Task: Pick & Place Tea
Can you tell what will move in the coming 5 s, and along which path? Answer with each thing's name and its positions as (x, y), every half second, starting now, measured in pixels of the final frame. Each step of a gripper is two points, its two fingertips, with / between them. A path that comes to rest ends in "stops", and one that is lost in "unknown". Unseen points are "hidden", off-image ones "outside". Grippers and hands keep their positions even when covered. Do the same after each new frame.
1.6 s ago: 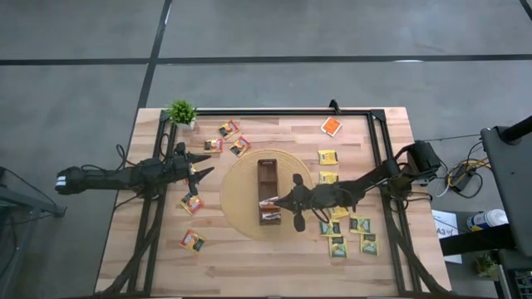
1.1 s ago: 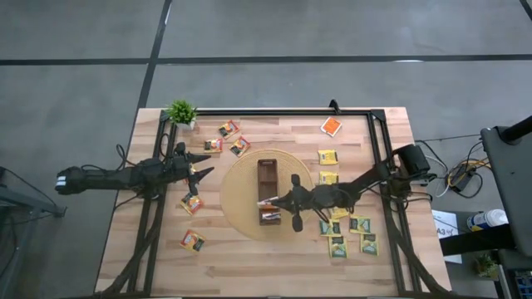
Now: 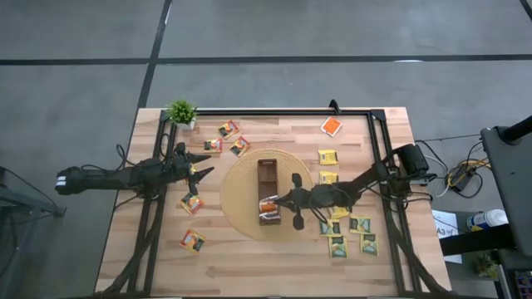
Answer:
robot's right gripper: (273, 202)/(273, 202) (274, 208)/(274, 208) (275, 211)/(274, 209) (278, 203)/(278, 195) (277, 197)/(278, 191) (278, 190)/(279, 186) (278, 208)/(277, 203) (290, 187)/(291, 182) (319, 161)/(321, 157) (328, 146)/(336, 139) (328, 137)/(337, 131)

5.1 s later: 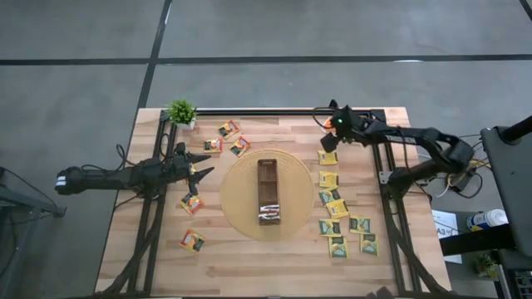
orange tea packet: (331, 126) (331, 126) (330, 127) (325, 130) (308, 152) (298, 171) (291, 184) (279, 192) (272, 203) stops
robot's right gripper: (327, 137)/(336, 130) (324, 136)/(332, 129) (327, 135)/(330, 133) (323, 137)/(323, 137) (311, 152)/(311, 151) (304, 169)/(304, 169) (301, 186)/(301, 186) (288, 191)/(288, 191) (283, 205)/(283, 205) (279, 202)/(279, 202) (276, 204)/(276, 204)

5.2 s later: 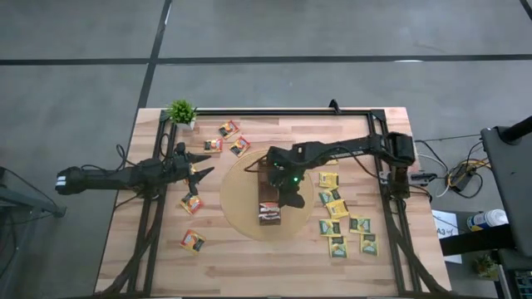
robot's right gripper: (279, 207)/(279, 207) (280, 200)/(280, 200) (278, 198)/(278, 198) (277, 199)/(277, 199) (279, 201)/(279, 201) (281, 198)/(281, 198) (278, 202)/(278, 202) (278, 204)/(277, 203) (277, 207)/(275, 200) (271, 207)/(269, 199) (269, 202)/(267, 193)

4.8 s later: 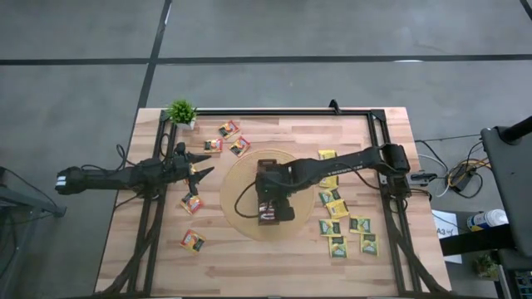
robot's right gripper: (271, 203)/(270, 194) (272, 198)/(271, 189) (276, 201)/(275, 193) (273, 207)/(272, 199) (271, 200)/(271, 200) (270, 197)/(270, 197) (265, 196)/(265, 196) (263, 198)/(263, 198) (266, 196)/(266, 196) (263, 200)/(263, 200) (262, 208)/(262, 208)

